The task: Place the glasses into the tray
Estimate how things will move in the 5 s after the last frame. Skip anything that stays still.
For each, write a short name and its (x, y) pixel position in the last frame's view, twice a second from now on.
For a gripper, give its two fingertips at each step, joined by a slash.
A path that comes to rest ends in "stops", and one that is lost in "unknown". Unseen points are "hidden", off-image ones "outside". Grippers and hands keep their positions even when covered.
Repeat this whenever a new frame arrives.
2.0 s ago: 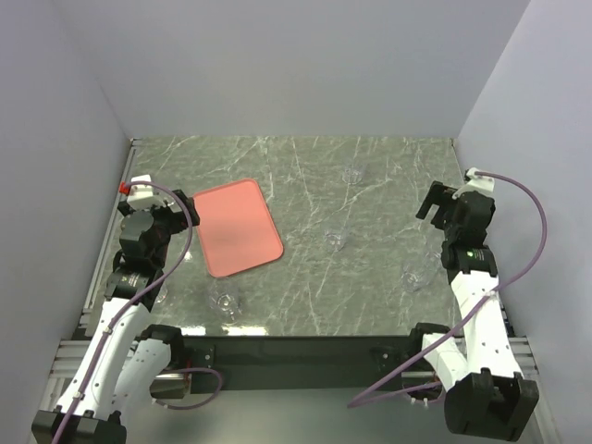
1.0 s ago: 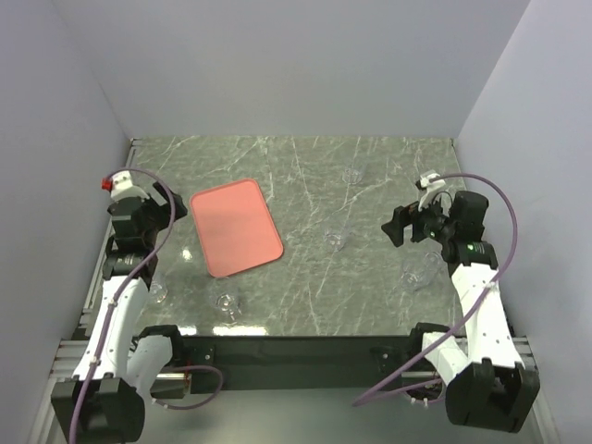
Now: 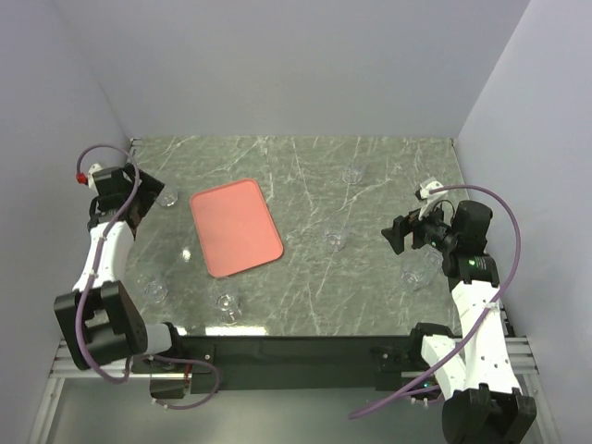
clear glass tumbler: (166, 192) (166, 192) (165, 192) (165, 187) (187, 179) (217, 181) (233, 185) (240, 184) stops
robot's left gripper: (143, 209)/(160, 184) (142, 200)/(151, 185) (146, 196)/(149, 193) (150, 194)/(150, 194) (173, 180)/(173, 180) (204, 181)/(204, 181) (223, 184)/(224, 184) (228, 185)/(229, 184) (228, 183)/(233, 181) (218, 180)/(237, 173) (203, 194)/(226, 185)

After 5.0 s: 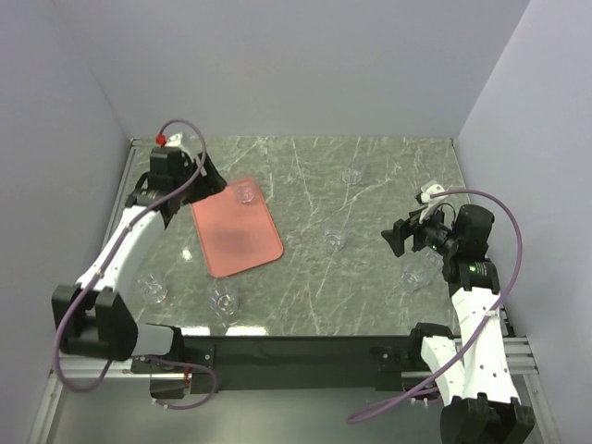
clear glass tumbler: (224, 297) (224, 297) (224, 297) (224, 297) (224, 297) (225, 298) (222, 267) (217, 228) (213, 203) (215, 195) (218, 197)
robot's left gripper: (203, 191)/(226, 182) (208, 235)/(226, 222) (214, 265)/(230, 248) (220, 284)/(239, 267) (233, 289)/(247, 279) (238, 287)/(238, 287) (235, 261)/(235, 261) (224, 217)/(225, 217) (222, 199)/(222, 199) (225, 191)/(225, 191) (223, 189)/(232, 188)

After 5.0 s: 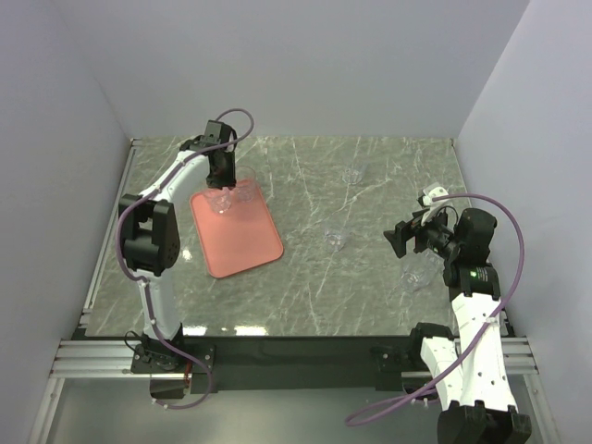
clear glass tumbler: (336, 235) (336, 235) (336, 235) (336, 235) (336, 235) (336, 236) (335, 237) (319, 205) (280, 203) (262, 200) (253, 201)
robot's left gripper: (223, 189)/(232, 188) (209, 181)/(229, 179) (187, 200)/(217, 196) (168, 208)/(202, 202) (165, 207)/(199, 201) (165, 207)/(199, 201) (164, 207)/(198, 201) (163, 207)/(197, 200) stops
robot's right gripper: (386, 231)/(412, 214) (385, 231)/(411, 214) (364, 238)/(382, 217) (344, 225)/(360, 214) (345, 224)/(358, 218) (345, 228)/(352, 224) (347, 228)/(348, 228) (331, 189)/(331, 188) (290, 189)/(290, 189) (267, 189)/(267, 189) (260, 191)/(260, 191)

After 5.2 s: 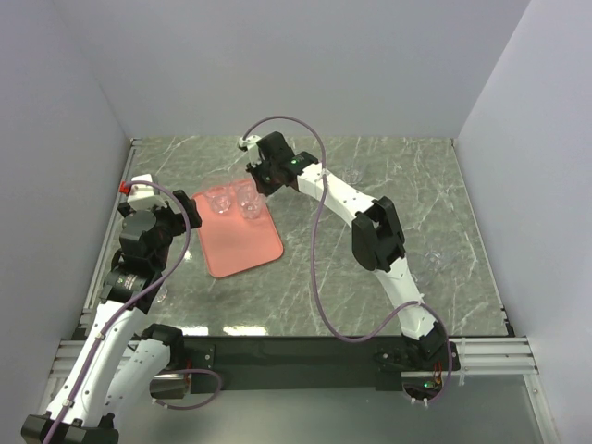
clear glass tumbler: (154, 288) (154, 288) (154, 288) (154, 288) (154, 288) (154, 288) (155, 289) (159, 288) (165, 274) (175, 254) (184, 237)
robot's left gripper: (158, 208)/(193, 200) (158, 208)/(193, 200) (155, 210)/(190, 201) (151, 235)/(178, 212) (149, 261)/(171, 235) (151, 274)/(166, 253) (156, 277)/(163, 267) (160, 274)/(161, 272) (165, 261)/(166, 259) (174, 244)/(175, 243) (185, 226)/(186, 226)
robot's right gripper: (260, 191)/(260, 190) (257, 193)/(265, 186) (282, 194)/(289, 185) (341, 224)/(348, 215) (361, 229)/(370, 220) (362, 228)/(371, 219) (364, 227)/(373, 218) stops

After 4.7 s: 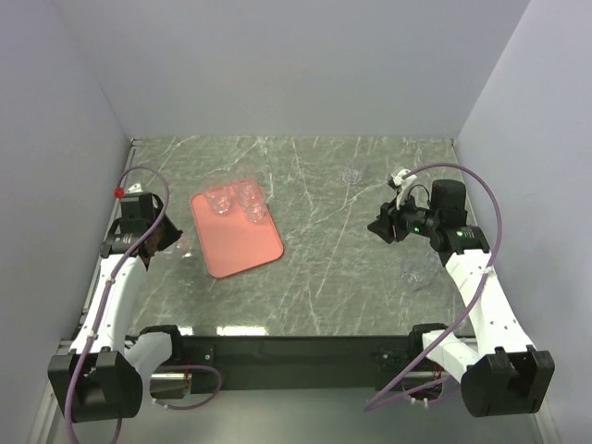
clear glass tumbler: (179, 244) (189, 231) (198, 225) (203, 220) (208, 218) stops
robot's left gripper: (178, 233)/(179, 233) (190, 221)/(191, 220) (208, 215)/(210, 214) (208, 211)/(209, 211) (213, 210)/(214, 210) (212, 208)/(216, 207) (203, 201)/(219, 199) (178, 205)/(209, 201) (168, 206)/(200, 200) stops
robot's right gripper: (368, 226)/(377, 218) (369, 226)/(377, 217) (370, 226)/(379, 218) (370, 226)/(379, 218) (370, 226)/(379, 218) (370, 226)/(379, 218) (372, 226)/(381, 218) (389, 232)/(400, 224) (422, 232)/(437, 229) (450, 238)/(466, 239) (446, 245)/(459, 246)

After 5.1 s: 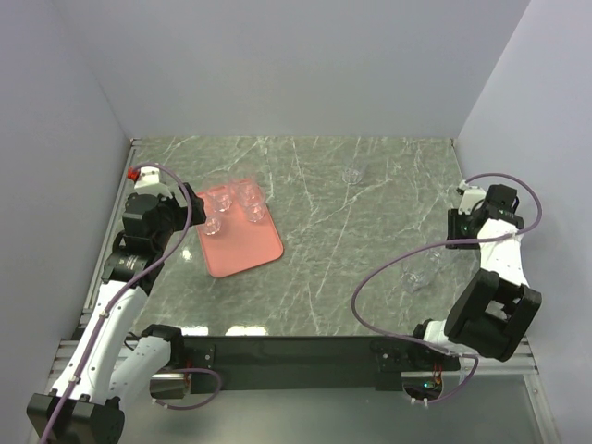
clear glass tumbler: (434, 254) (435, 253) (433, 253) (432, 248) (391, 202) (292, 205) (255, 227) (227, 242) (217, 242) (218, 249) (219, 251)
robot's left gripper: (170, 206)/(202, 200) (170, 207)/(202, 200) (170, 207)/(202, 200) (170, 206)/(202, 200) (170, 208)/(202, 202) (161, 205)/(194, 198) (140, 208)/(175, 195) (128, 212)/(161, 194) stops
robot's right gripper: (447, 246)/(457, 246) (450, 245)/(453, 245) (447, 247)/(455, 247) (446, 245)/(446, 245) (406, 195)/(407, 194) (307, 190)/(307, 190) (259, 221)/(259, 221) (231, 229)/(232, 228) (222, 232)/(223, 231) (219, 236)/(223, 230) (217, 224)/(223, 214)

